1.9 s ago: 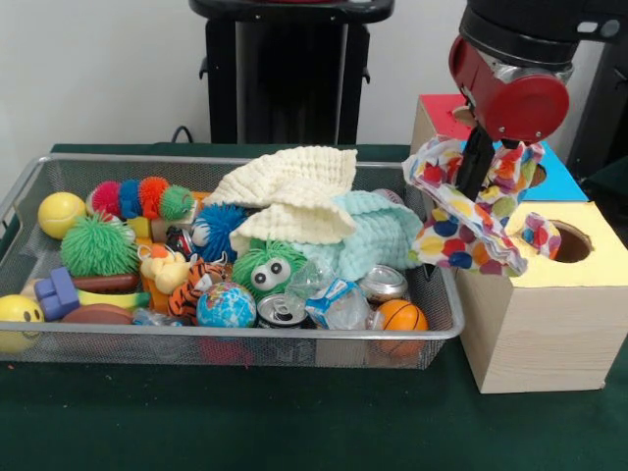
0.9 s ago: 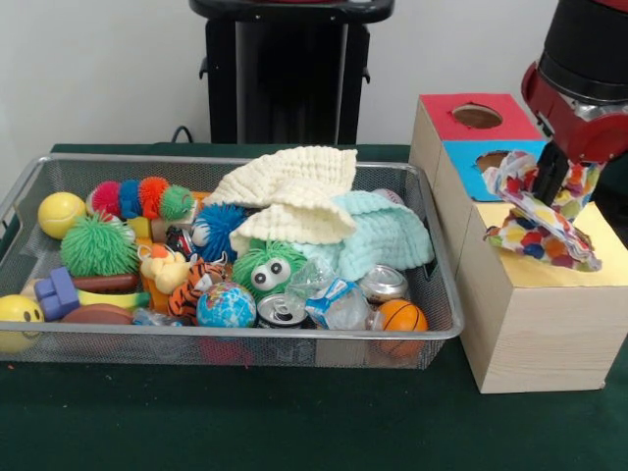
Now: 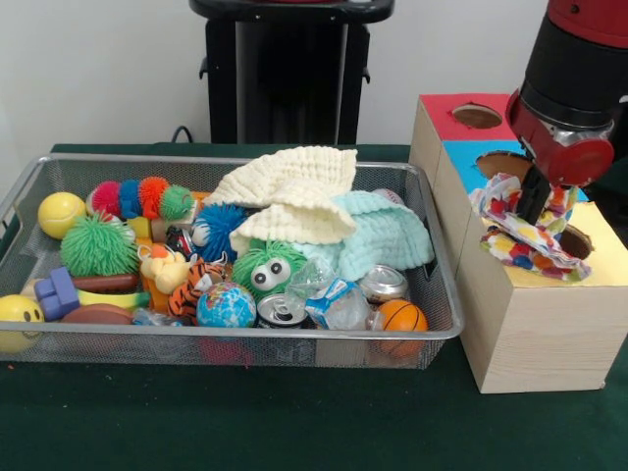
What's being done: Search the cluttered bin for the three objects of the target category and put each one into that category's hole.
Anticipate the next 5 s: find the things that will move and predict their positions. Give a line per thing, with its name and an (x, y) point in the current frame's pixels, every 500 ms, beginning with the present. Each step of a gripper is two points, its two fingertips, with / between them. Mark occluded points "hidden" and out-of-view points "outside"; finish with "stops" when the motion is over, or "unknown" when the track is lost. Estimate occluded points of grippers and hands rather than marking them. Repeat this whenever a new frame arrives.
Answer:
crumpled polka-dot paper: (532, 228) (569, 216) (598, 210) (593, 217) (582, 222) (551, 224) (550, 229) (554, 244) (556, 254) stops
gripper: (518, 218)/(518, 218) (567, 202)/(567, 202) (610, 197)/(610, 197) (588, 216)/(588, 216) (571, 219)/(571, 219) (522, 225)/(522, 225) (527, 236)/(527, 236) (532, 277)/(532, 277) (535, 287)/(535, 287) (548, 290)/(548, 290) (540, 282)/(540, 282)

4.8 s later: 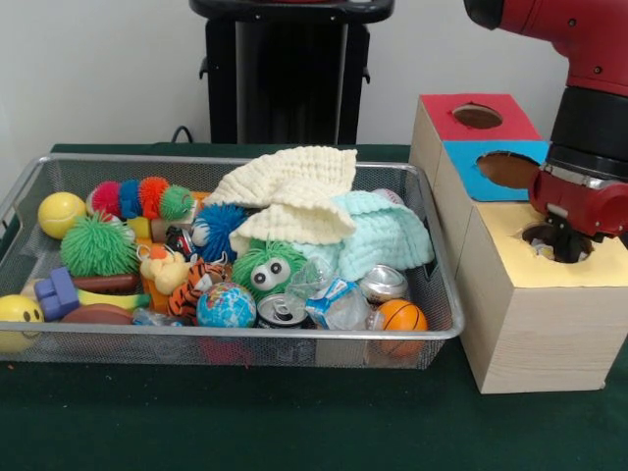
crumpled polka-dot paper: (556, 253) (549, 249) (547, 248) (550, 247) (551, 244) (555, 234) (541, 200) (476, 191) (409, 245) (403, 251) (403, 251)
gripper: (546, 289)/(546, 289) (533, 277)/(527, 273) (531, 280)/(516, 267) (527, 276)/(516, 266) (515, 263)/(515, 263) (523, 240)/(523, 240) (512, 168)/(512, 168) (486, 127)/(482, 121) (488, 128)/(474, 108) (488, 129)/(474, 109) (449, 131)/(438, 111)

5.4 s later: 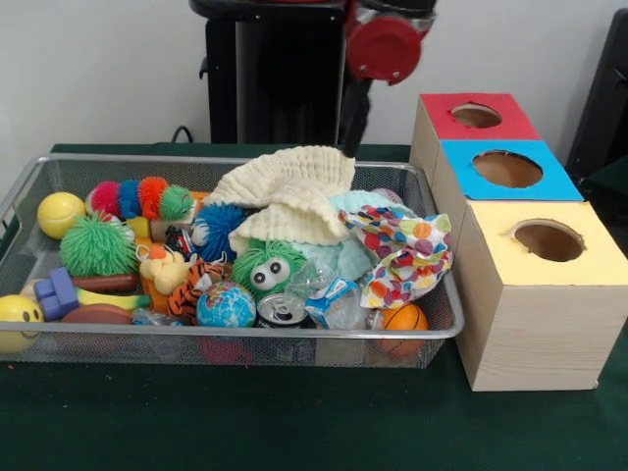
gripper: (346, 147)/(342, 124) (282, 189)/(280, 162) (337, 246)/(329, 214) (398, 264)/(384, 231) (431, 259)/(414, 227) (410, 306)/(394, 275) (399, 321)/(386, 290) (432, 291)/(418, 262) (470, 249)/(453, 223) (426, 233)/(414, 208) (383, 231)/(376, 206)

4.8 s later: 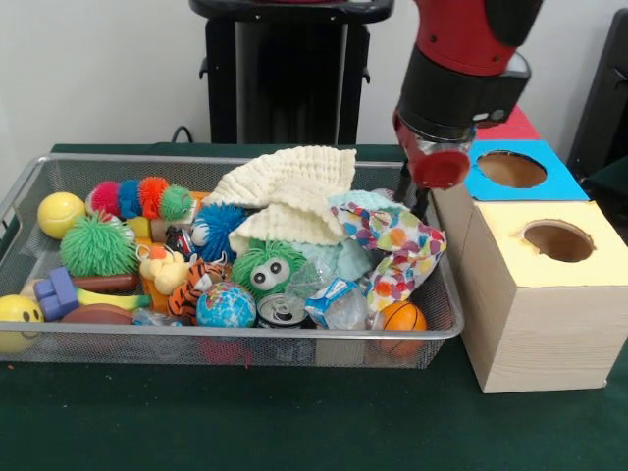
crumpled polka-dot paper: (397, 250) (395, 255) (396, 262) (402, 259) (424, 178) (432, 101) (438, 88) (463, 134) (494, 170) (517, 195) (550, 224)
gripper: (407, 226)/(397, 201) (378, 241)/(370, 216) (376, 259)/(376, 259) (386, 266)/(386, 266) (409, 189)/(409, 189) (424, 70)/(424, 70) (419, 54)/(419, 54) (445, 113)/(445, 113) (485, 153)/(485, 153) (502, 175)/(502, 175) (539, 211)/(539, 211)

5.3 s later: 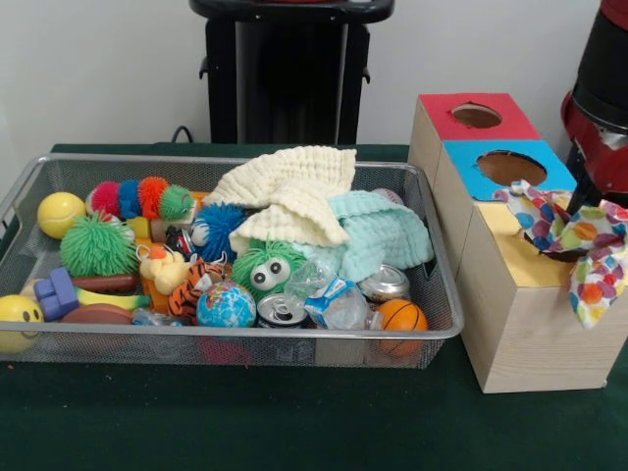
crumpled polka-dot paper: (575, 239) (585, 252) (551, 267) (548, 259) (556, 260) (569, 254) (570, 242) (572, 235) (574, 238) stops
gripper: (566, 224)/(566, 224) (575, 236)/(575, 236) (516, 264)/(516, 264) (508, 254)/(508, 254) (519, 253)/(519, 253) (534, 250)/(534, 250) (541, 248)/(541, 248) (541, 245)/(541, 245) (543, 260)/(543, 260) (545, 280)/(545, 280) (545, 280)/(545, 280)

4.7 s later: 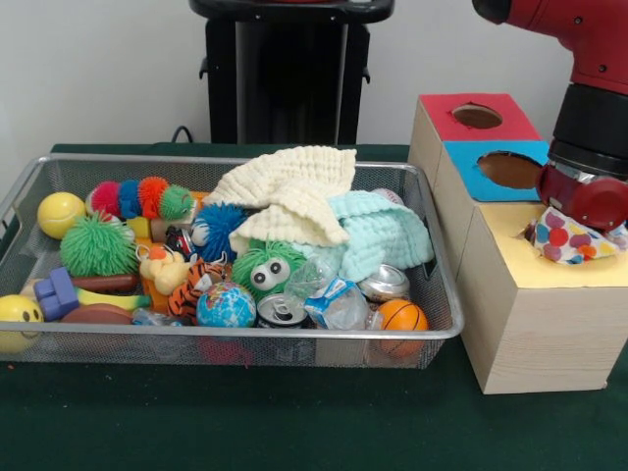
crumpled polka-dot paper: (574, 241) (574, 241) (574, 241) (574, 241) (574, 241) (570, 236) (565, 233) stops
gripper: (545, 281)/(545, 281) (545, 280)/(545, 280) (547, 284)/(543, 280) (549, 287)/(539, 278) (548, 287)/(538, 278) (537, 282)/(529, 272) (519, 250)/(519, 250) (510, 243)/(510, 243) (512, 238)/(512, 238) (501, 202)/(501, 202) (485, 164)/(485, 164)

